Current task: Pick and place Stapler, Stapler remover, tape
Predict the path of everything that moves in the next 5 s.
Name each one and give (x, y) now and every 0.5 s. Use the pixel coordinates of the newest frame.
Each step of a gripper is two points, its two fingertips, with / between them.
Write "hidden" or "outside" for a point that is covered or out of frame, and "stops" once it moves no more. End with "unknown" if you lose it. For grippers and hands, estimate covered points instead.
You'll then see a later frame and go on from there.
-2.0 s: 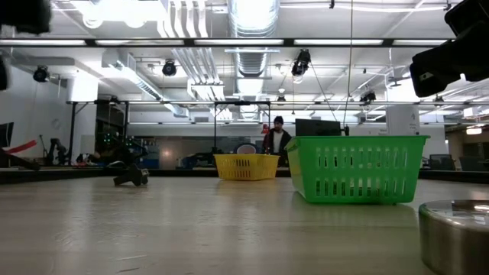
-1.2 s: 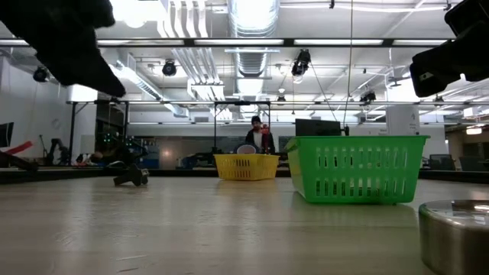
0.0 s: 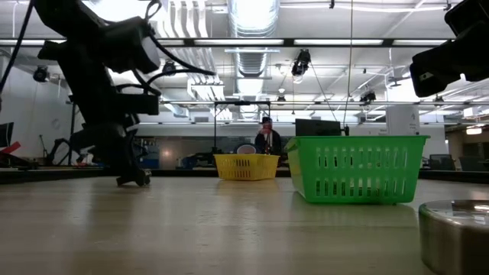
black staple remover: (133, 176) (138, 177) (141, 178) (130, 165) hidden hidden hidden hidden hidden hidden hidden
robot's left gripper: (137, 168)/(135, 173) (149, 159)/(148, 161) (154, 164)/(153, 165) (147, 145)/(146, 145) outside outside outside outside (137, 64)/(136, 62) (186, 80)/(186, 80) (159, 66)/(159, 66)

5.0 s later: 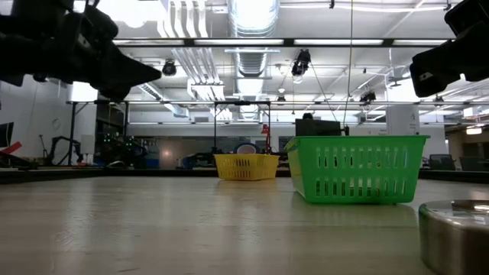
robot's left gripper: (159, 66)/(159, 66) (136, 64)/(136, 64) (120, 69)/(120, 68) stops

